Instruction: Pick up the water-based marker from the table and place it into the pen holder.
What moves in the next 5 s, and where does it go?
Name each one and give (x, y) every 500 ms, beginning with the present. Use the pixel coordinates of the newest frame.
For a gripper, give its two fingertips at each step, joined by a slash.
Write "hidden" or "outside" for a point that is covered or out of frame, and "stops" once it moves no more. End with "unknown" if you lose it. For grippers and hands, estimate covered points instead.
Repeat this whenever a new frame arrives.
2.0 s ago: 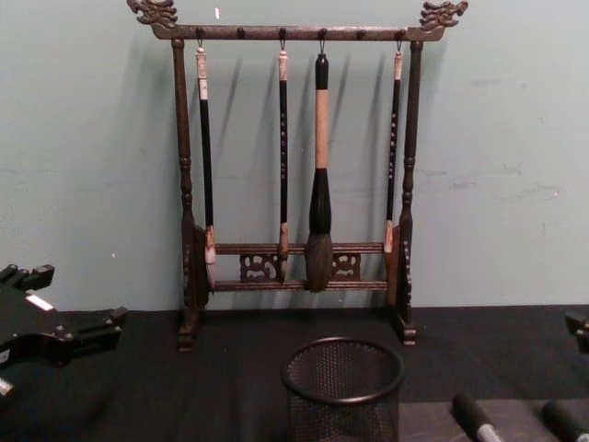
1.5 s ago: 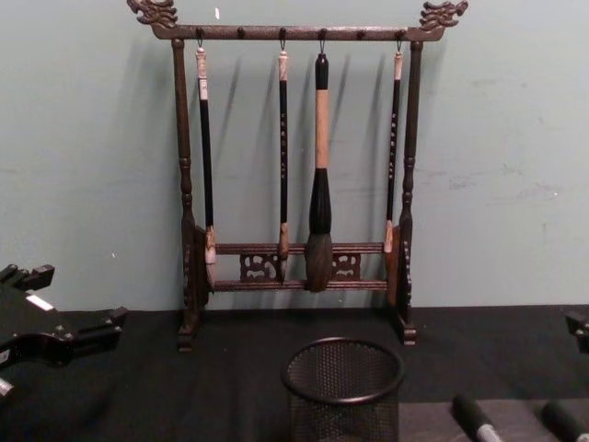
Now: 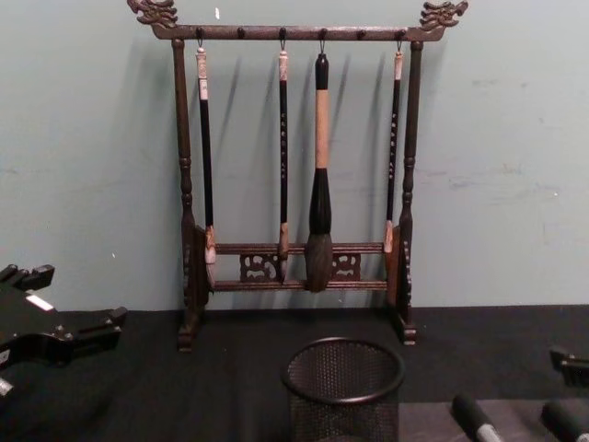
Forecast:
black-capped silver marker: (572, 428) (572, 428) (572, 428) (572, 428) (572, 428) (569, 429) (565, 402) (557, 316) (504, 249) (413, 244) (359, 260)
robot's right gripper: (561, 356)/outside (552, 413)/outside outside outside outside outside outside (565, 311)/(578, 305) (498, 229)/(509, 223) (394, 222)/(403, 215) (334, 251)/(342, 243)

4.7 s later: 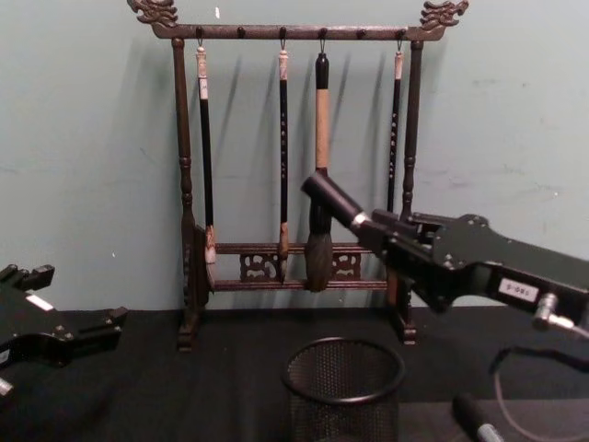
black-capped silver marker: (376, 242) (347, 271) (318, 300) (321, 328) (324, 355) (327, 383) stops
robot's right gripper: (369, 229)/(377, 221) (316, 268)/(325, 260) (306, 293)/(314, 285) (303, 310)/(312, 302) (293, 315)/(315, 294) (284, 327)/(326, 285) (289, 316)/(332, 277) (352, 288)/(398, 254) (417, 340)/(467, 310) (442, 404)/(497, 376) (446, 432)/(500, 401)

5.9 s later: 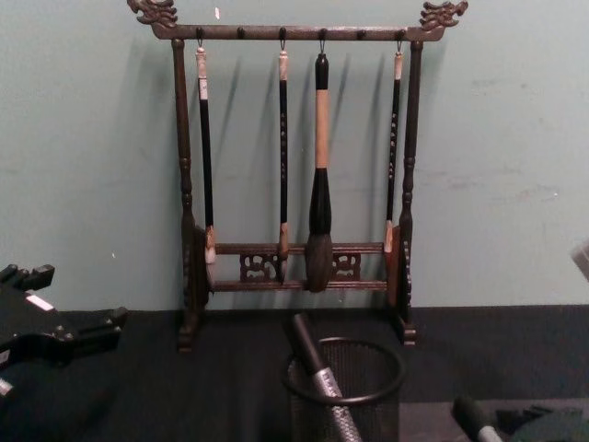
black-capped silver marker: (481, 427) (476, 428) (467, 432) (479, 423) (464, 358) (444, 297) (400, 277) (355, 273) (321, 280) (307, 290) (313, 304)
robot's right gripper: outside/(502, 418) (462, 440)/(487, 426) (470, 437)/(483, 429) (459, 413)/(471, 406) (445, 323)/(457, 317) (416, 266)/(427, 260) (368, 253)/(379, 247) (325, 250)/(336, 244) (285, 256)/(295, 250) (274, 274)/(285, 268) (282, 283)/(293, 277)

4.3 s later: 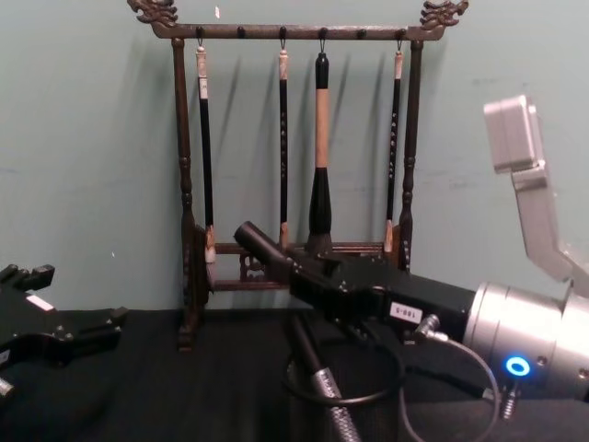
black-capped silver marker: (305, 285) (311, 298) (317, 357) (320, 392) stops
robot's right gripper: (275, 266)/(285, 260) (279, 282)/(289, 276) (281, 283)/(293, 277) (266, 289)/(302, 269) (263, 291)/(309, 266) (329, 268)/(378, 246) (423, 297)/(476, 279) (453, 339)/(508, 322) (457, 359)/(513, 343) stops

